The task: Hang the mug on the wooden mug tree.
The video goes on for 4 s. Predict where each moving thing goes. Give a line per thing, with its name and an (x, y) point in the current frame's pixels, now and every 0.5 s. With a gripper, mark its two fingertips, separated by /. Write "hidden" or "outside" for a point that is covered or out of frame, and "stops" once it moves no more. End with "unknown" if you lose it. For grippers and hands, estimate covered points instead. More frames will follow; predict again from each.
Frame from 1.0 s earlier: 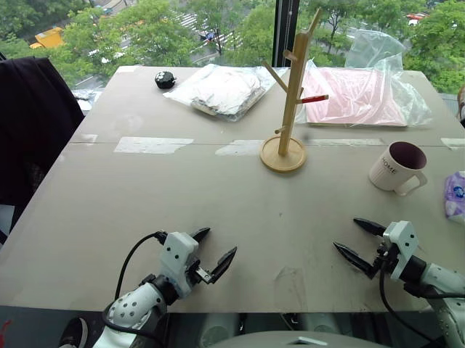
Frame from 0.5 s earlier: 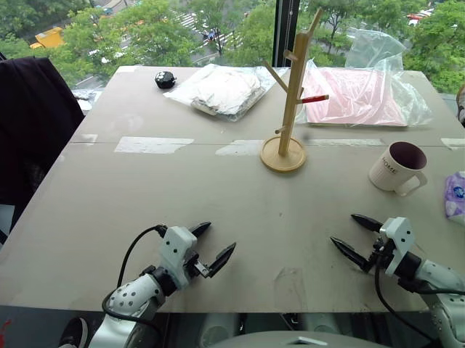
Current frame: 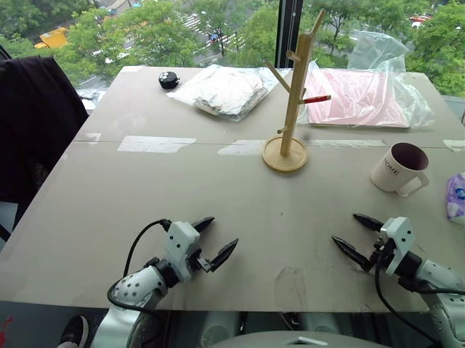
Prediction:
white HOME mug: (400, 168) (400, 168) (400, 168) (400, 168) (372, 147) (345, 126) (333, 125) (322, 126) (311, 128)
left gripper: (214, 217)/(238, 239) (262, 188)/(278, 220) (287, 189)/(296, 229) (288, 183)/(299, 223) (258, 170)/(280, 200) (227, 158)/(261, 177) (225, 174)/(256, 192) (222, 195)/(251, 214) (219, 215)/(246, 235)
right gripper: (353, 215)/(331, 236) (408, 202)/(374, 209) (438, 189)/(402, 185) (417, 191)/(404, 190) (389, 148)/(381, 150) (360, 104)/(359, 110) (355, 115)/(350, 127) (355, 136)/(346, 155) (355, 157)/(341, 183)

